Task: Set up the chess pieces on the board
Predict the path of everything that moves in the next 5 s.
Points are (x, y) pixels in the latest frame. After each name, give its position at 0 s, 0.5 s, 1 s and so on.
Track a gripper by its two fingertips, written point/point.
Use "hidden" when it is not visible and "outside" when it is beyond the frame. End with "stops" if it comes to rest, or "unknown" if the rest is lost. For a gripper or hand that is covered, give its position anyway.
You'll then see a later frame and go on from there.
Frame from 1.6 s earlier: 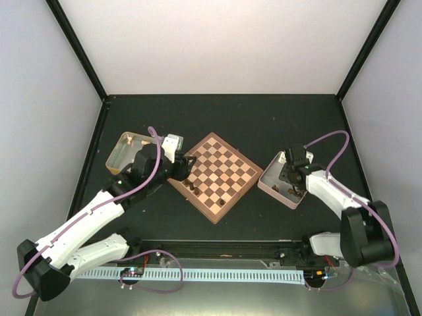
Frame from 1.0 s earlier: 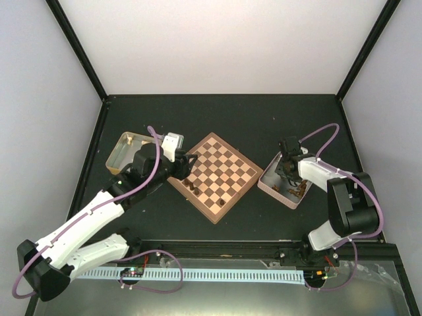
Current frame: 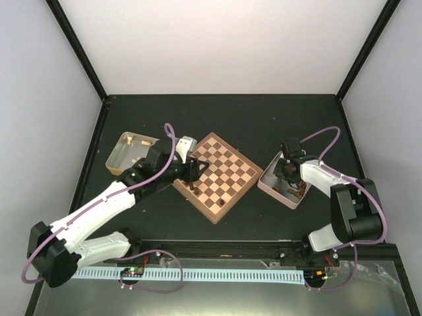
dark chess pawn: hidden hidden hidden hidden (224, 163) (218, 164) (215, 165) hidden hidden hidden hidden
robot's left gripper: (197, 161)/(208, 165) (200, 164)/(211, 168) (203, 163)/(214, 166) (215, 163)/(225, 165) (213, 167)/(220, 171) (213, 165)/(219, 169) (214, 165)/(216, 166) (210, 166)/(212, 167) (209, 185)/(211, 186) (210, 196)/(212, 197) (211, 199)/(213, 200)
robot's right gripper: (280, 172)/(287, 175) (280, 174)/(285, 176) (277, 167)/(279, 168) (251, 156)/(252, 157) (221, 163)/(222, 165) (215, 163)/(216, 166) (214, 161)/(215, 164) (219, 160)/(223, 172) (247, 163)/(256, 172) (252, 165)/(263, 173) (254, 165)/(265, 173)

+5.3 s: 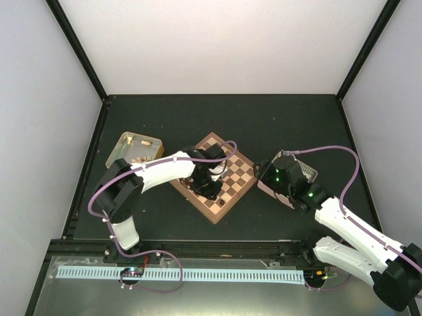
robot's left gripper: (213, 199)/(215, 200) (210, 197)/(217, 201) (206, 166)/(215, 170) (196, 156)/(207, 162) (196, 154)/(208, 160) (197, 155)/(208, 161) (200, 156)/(211, 162) (212, 160)/(223, 166) (220, 168)/(227, 172) (222, 170)/(224, 171) (218, 169)/(220, 170)
robot's right gripper: (254, 165)/(265, 173) (259, 166)/(270, 174) (281, 168)/(294, 176) (277, 180)/(287, 185) (276, 175)/(284, 180) (279, 173)/(282, 175) (278, 167)/(281, 169) (245, 164)/(246, 166) (224, 166)/(225, 169) (223, 167)/(223, 170) (223, 160)/(226, 171)

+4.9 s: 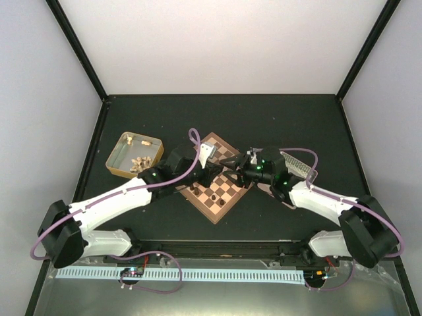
dark chess pawn: (221, 169) hidden hidden hidden hidden (209, 192) stops
robot's left gripper: (219, 168)/(221, 169) (211, 179)/(213, 180) (208, 190)/(210, 190) (207, 191)/(210, 192) (206, 189)/(212, 191) (202, 163)/(209, 166) (191, 155)/(201, 159) stops
robot's right gripper: (221, 161)/(224, 172) (254, 154)/(261, 164) (260, 160)/(269, 170) (261, 161)/(269, 171) (264, 160)/(273, 170) (289, 168)/(297, 173) (297, 181)/(306, 186) (296, 180)/(304, 183) (289, 174)/(297, 178) (293, 176)/(297, 179) (293, 178)/(295, 179)

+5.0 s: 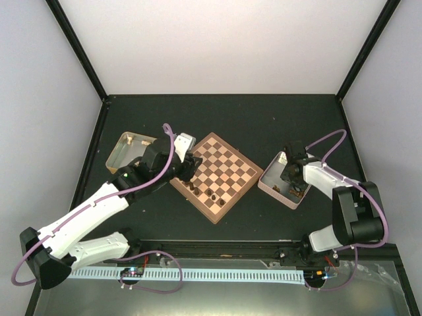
robot's left gripper: (192, 156)/(201, 160) (190, 154)/(200, 159) (172, 147)/(182, 150) (166, 145)/(178, 148) (164, 145)/(177, 147) (164, 145)/(177, 147) (164, 145)/(176, 147) (170, 146)/(184, 149) (182, 150)/(195, 154) (186, 151)/(199, 156) (187, 152)/(199, 157)
robot's right gripper: (293, 179)/(295, 179) (277, 164)/(279, 164) (211, 168)/(212, 167) (192, 173)/(194, 172) (189, 177)/(193, 176) (190, 176)/(195, 174) (188, 169)/(194, 167) (269, 165)/(277, 168) (289, 175)/(299, 178) (289, 174)/(301, 176) (286, 172)/(297, 174)

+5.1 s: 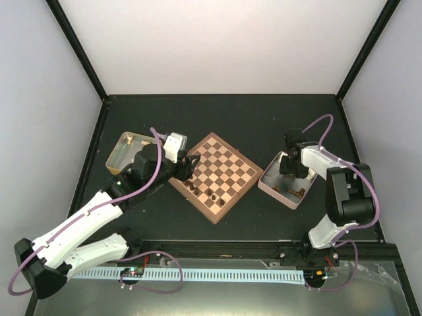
dark brown chess piece: (289, 175) (289, 174) (284, 171) (270, 163) (256, 155) (233, 166) (226, 172) (226, 171) (223, 161) (221, 152) (220, 151)
robot's left gripper: (187, 152)/(199, 157) (187, 152)/(199, 157) (187, 152)/(200, 157) (187, 152)/(200, 157) (193, 153)/(206, 158) (211, 155)/(220, 158) (220, 160)/(225, 161) (222, 161)/(223, 161) (221, 155)/(222, 155) (218, 145)/(219, 145) (217, 144)/(218, 143)
robot's right gripper: (285, 171)/(297, 174) (289, 169)/(298, 174) (290, 169)/(296, 173) (290, 171)/(293, 173) (256, 155)/(259, 156) (224, 166)/(225, 164) (221, 170)/(222, 167) (220, 170)/(222, 165) (223, 165)/(227, 160) (224, 155)/(224, 155) (225, 154)/(224, 155)

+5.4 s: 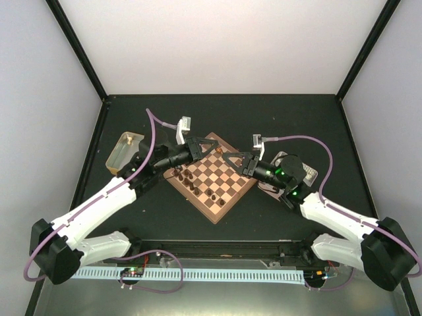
dark brown chess piece: (220, 151) (231, 174) hidden hidden hidden hidden (215, 209) stops
robot's left gripper: (216, 143)/(217, 143) (190, 144)/(191, 144) (169, 147)/(171, 147) (161, 148)/(164, 149) (156, 146)/(158, 147) (156, 146)/(158, 147) (168, 149)/(170, 150) (204, 171)/(206, 172) (209, 176)/(211, 177) (209, 171)/(216, 174) (206, 175)/(213, 178)
robot's right gripper: (223, 155)/(223, 156) (230, 173)/(232, 174) (222, 192)/(224, 192) (212, 206)/(214, 205) (214, 210)/(217, 208) (214, 210)/(220, 207) (216, 192)/(225, 190) (244, 182)/(254, 184) stops

